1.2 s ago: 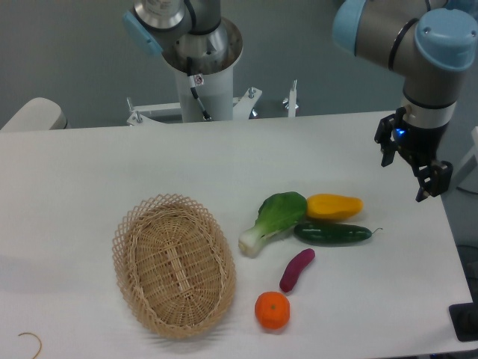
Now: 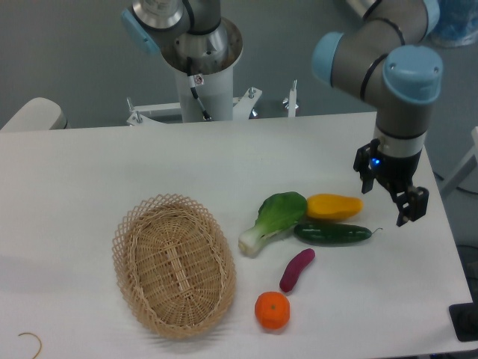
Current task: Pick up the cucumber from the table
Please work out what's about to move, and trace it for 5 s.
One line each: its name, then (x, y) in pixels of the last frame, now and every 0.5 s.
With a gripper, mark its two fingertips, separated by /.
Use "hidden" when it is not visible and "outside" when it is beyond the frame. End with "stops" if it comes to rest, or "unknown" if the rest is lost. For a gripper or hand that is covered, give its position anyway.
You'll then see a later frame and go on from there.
dark green cucumber: (332, 233) (332, 233) (332, 233) (332, 233) (332, 233) (332, 233) (332, 233) (331, 233) (330, 233) (338, 232) (339, 226)
gripper: (399, 224)/(367, 194) (380, 262)/(352, 228) (370, 272)/(345, 239) (354, 263)/(334, 229) (341, 248)/(321, 216) (338, 250)/(319, 218) (337, 251)/(317, 220) (335, 250)/(315, 219) (332, 242)/(323, 227) (338, 243)/(331, 232) (347, 238)/(337, 226)

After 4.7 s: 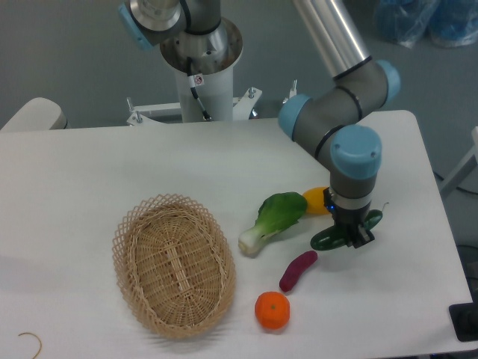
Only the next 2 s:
dark green cucumber: (347, 232) (333, 222) (292, 210) (280, 212) (267, 213)
gripper: (352, 242)/(344, 230) (338, 231)/(327, 220) (296, 220)/(285, 208) (274, 224)/(262, 212) (273, 225)/(260, 213)

